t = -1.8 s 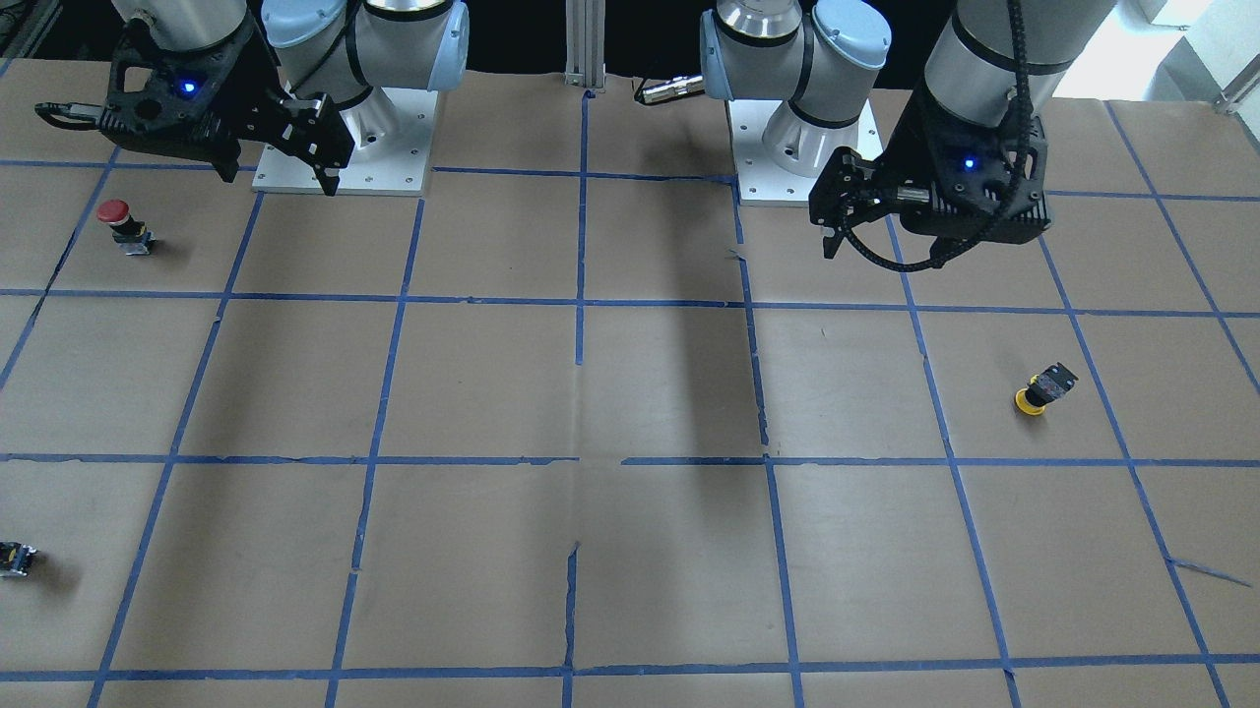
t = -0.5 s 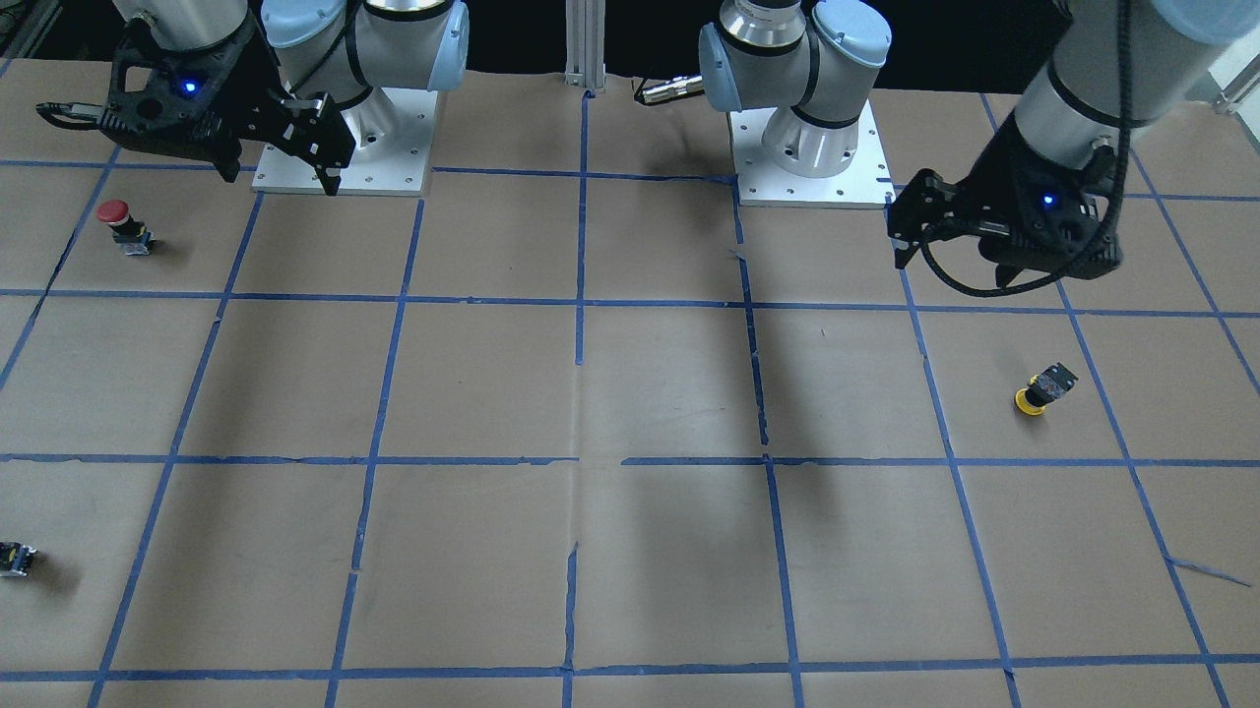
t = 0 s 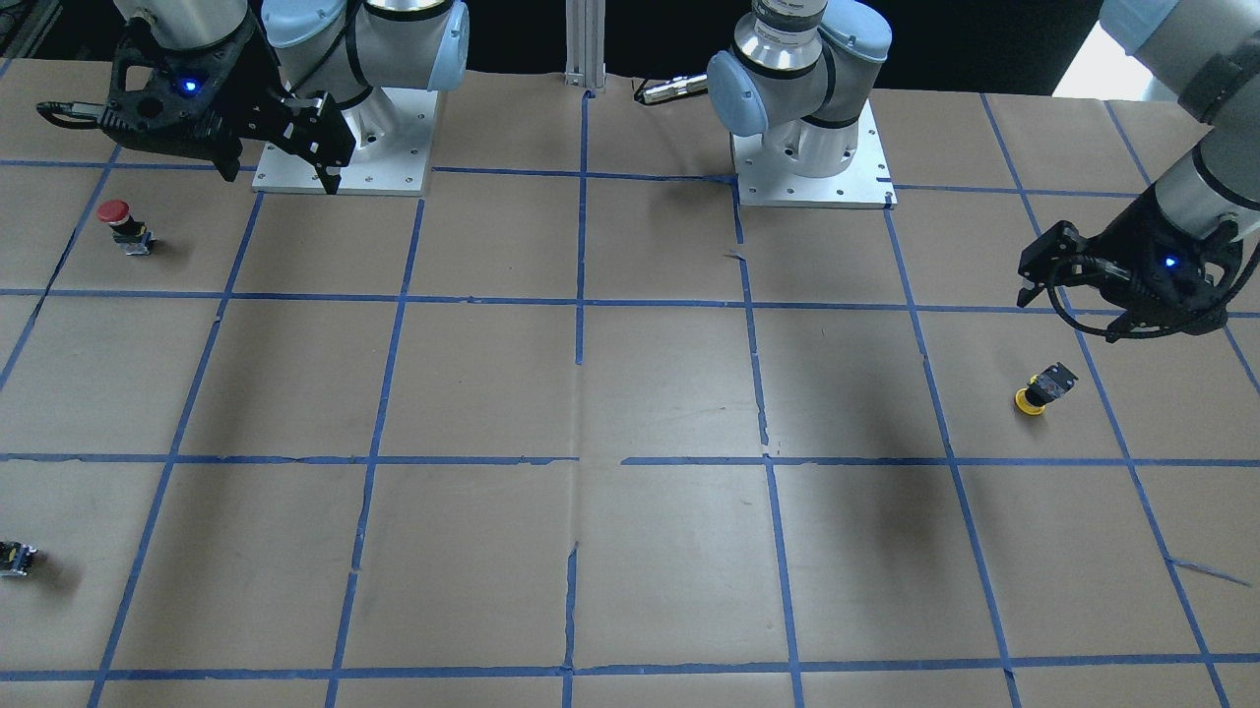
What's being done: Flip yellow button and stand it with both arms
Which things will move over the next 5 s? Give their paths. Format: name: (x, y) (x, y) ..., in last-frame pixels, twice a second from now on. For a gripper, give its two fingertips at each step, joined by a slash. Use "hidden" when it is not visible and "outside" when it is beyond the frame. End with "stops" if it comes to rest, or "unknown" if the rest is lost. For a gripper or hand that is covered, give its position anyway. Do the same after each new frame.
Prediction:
yellow push button: (1045, 389) (1045, 389) (1045, 389) (1045, 389) (1045, 389) (1045, 389) (1050, 388) (1037, 380) (917, 348) (796, 315) (685, 227)
robot's left gripper: (1098, 332)/(1017, 301) (1116, 383)/(1045, 347) (1102, 398)/(1039, 360) (1097, 399)/(1037, 358) (1093, 402)/(1038, 359) (1077, 403)/(1027, 363) (1062, 396)/(1037, 376) (1072, 389)/(1045, 370) (1018, 361)/(987, 337) (841, 327)/(807, 298) (668, 233)/(641, 193)
robot's right gripper: (332, 188)/(239, 176) (329, 188)/(237, 176) (330, 188)/(237, 176) (330, 187)/(237, 175) (330, 178)/(235, 170) (333, 180)/(238, 173) (329, 183)/(234, 175) (326, 182)/(231, 174) (326, 184)/(233, 173) (386, 188)/(326, 159) (372, 212)/(356, 167)

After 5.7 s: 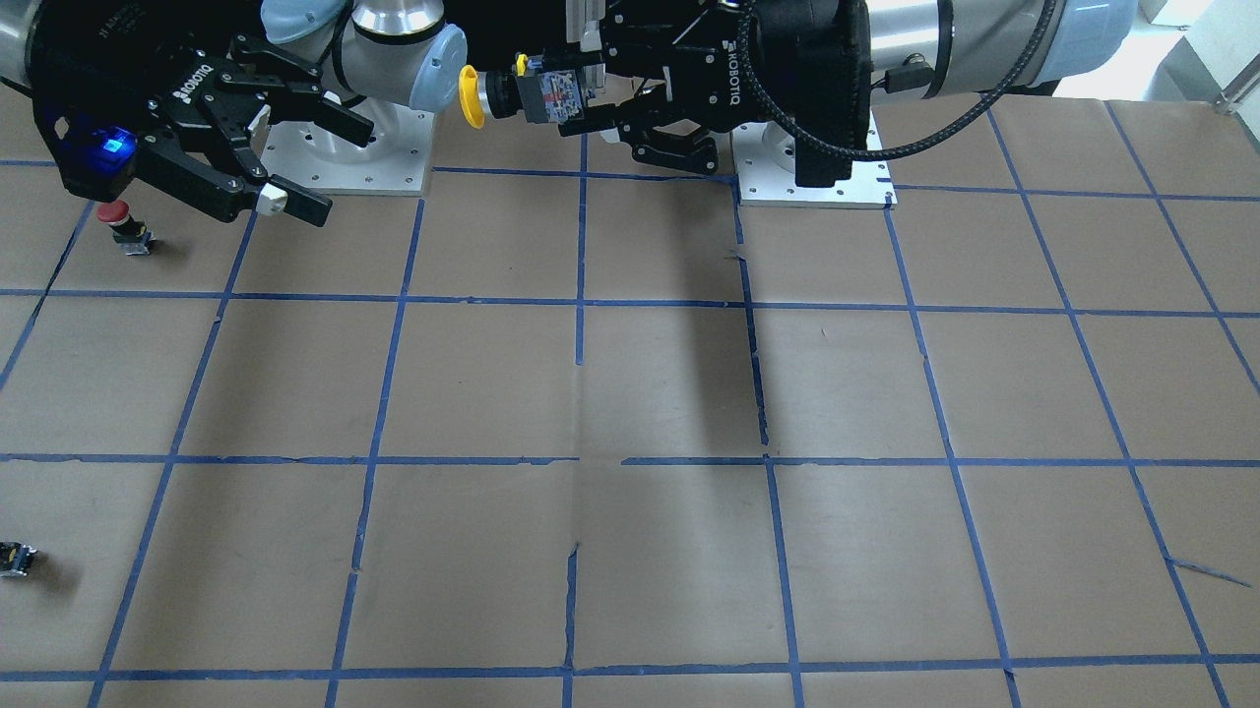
yellow push button: (522, 94) (503, 62) (490, 38) (488, 28) (486, 18) (484, 11) (484, 10) (484, 10) (468, 24) (426, 65) (395, 127)
robot's left gripper: (554, 121)/(540, 66) (530, 83)/(519, 22) (522, 74)/(513, 12) (519, 62)/outside (516, 45)/outside (515, 42)/outside (515, 41)/outside (516, 40)/outside (537, 77)/outside (572, 133)/(541, 1) (688, 240)/(619, 163)
robot's right gripper: (331, 208)/(372, 133) (327, 164)/(378, 82) (357, 85)/(407, 12) (399, 59)/outside (414, 52)/outside (422, 34)/outside (443, 27)/outside (454, 14)/outside (446, 16)/outside (388, 80)/(412, 48) (368, 153)/(387, 125)

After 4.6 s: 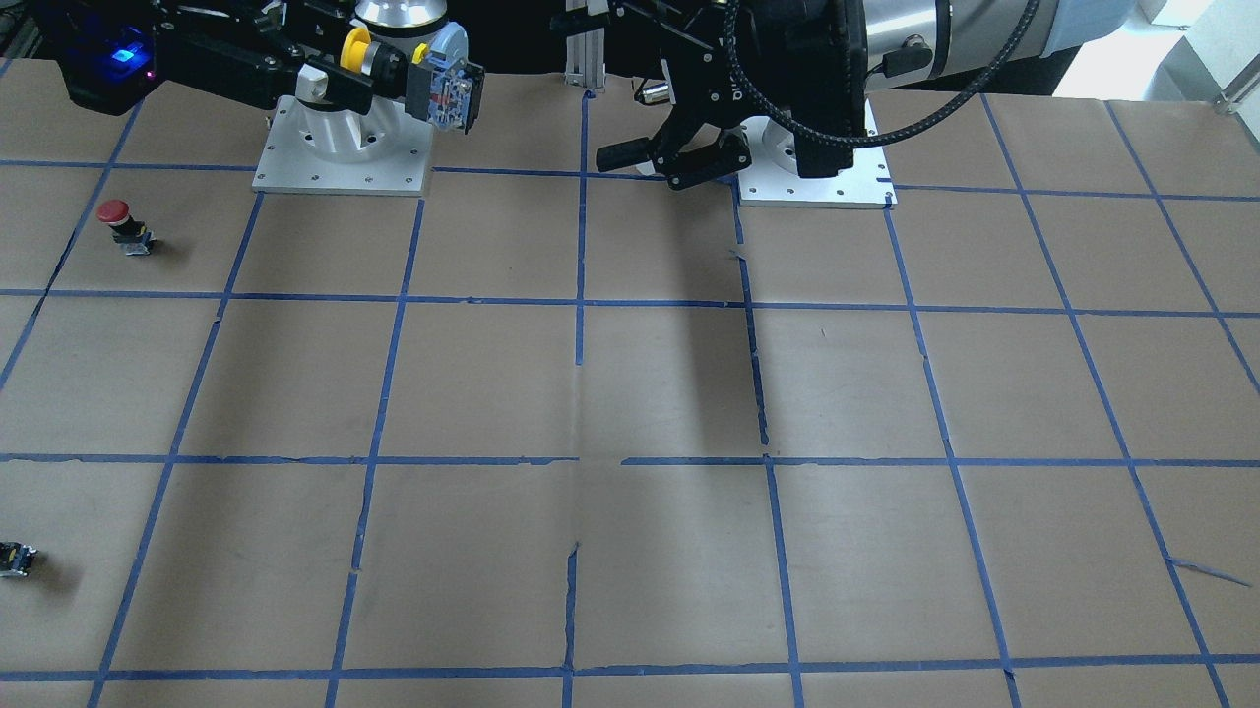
yellow push button: (413, 77) (387, 148) (354, 214) (264, 231) (179, 251) (124, 282) (68, 312) (70, 333) (74, 354) (77, 371) (77, 376)
robot's left gripper: (593, 159)/(552, 41) (735, 267)/(658, 206) (871, 303)/(779, 280) (917, 294)/(819, 281) (919, 271)/(822, 258) stops
robot's right gripper: (377, 101)/(400, 71) (365, 182)/(379, 155) (339, 227)/(336, 207) (288, 224)/(261, 221) (189, 248)/(151, 261) (110, 272)/(75, 293) (85, 299)/(55, 323) (77, 335)/(51, 360) (88, 348)/(63, 373) (96, 347)/(66, 378) (84, 326)/(26, 378)

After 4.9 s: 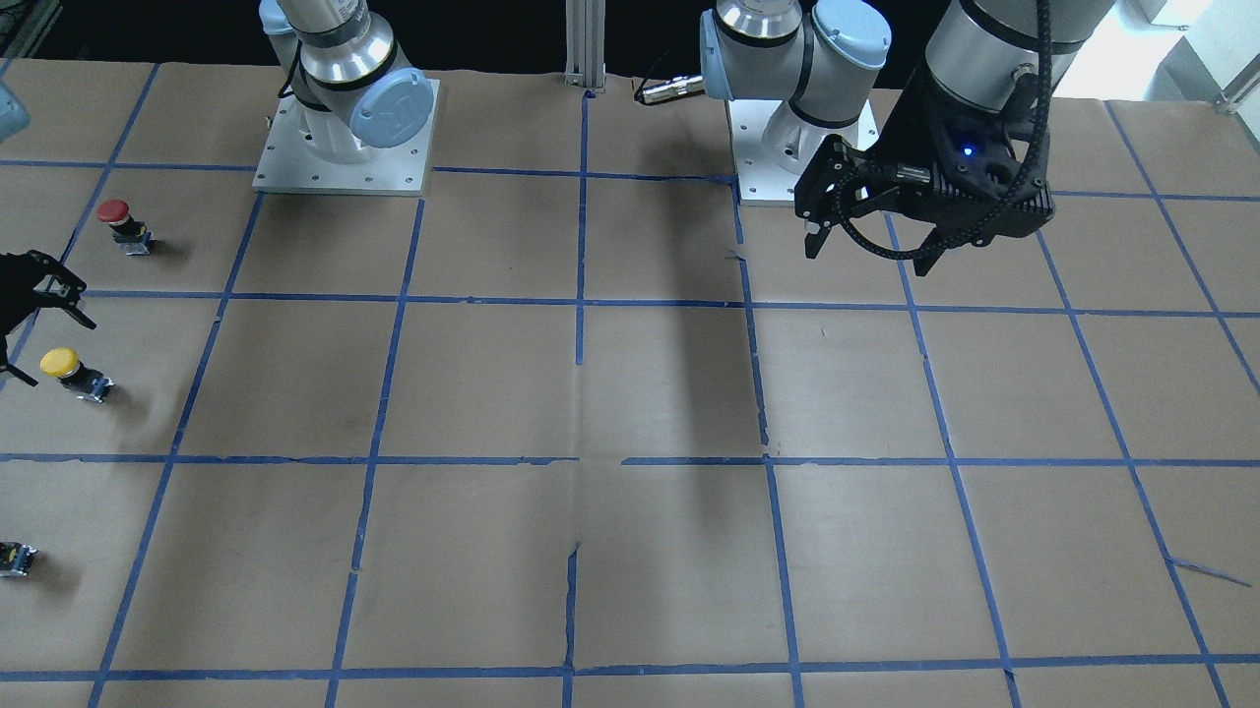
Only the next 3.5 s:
robot's right gripper: (90, 329)/(35, 380) (61, 282)/outside (66, 252)/outside (225, 218)/(135, 204) (349, 190)/(261, 173) (344, 192)/(255, 173) (346, 186)/(257, 168) (352, 180)/(263, 164)

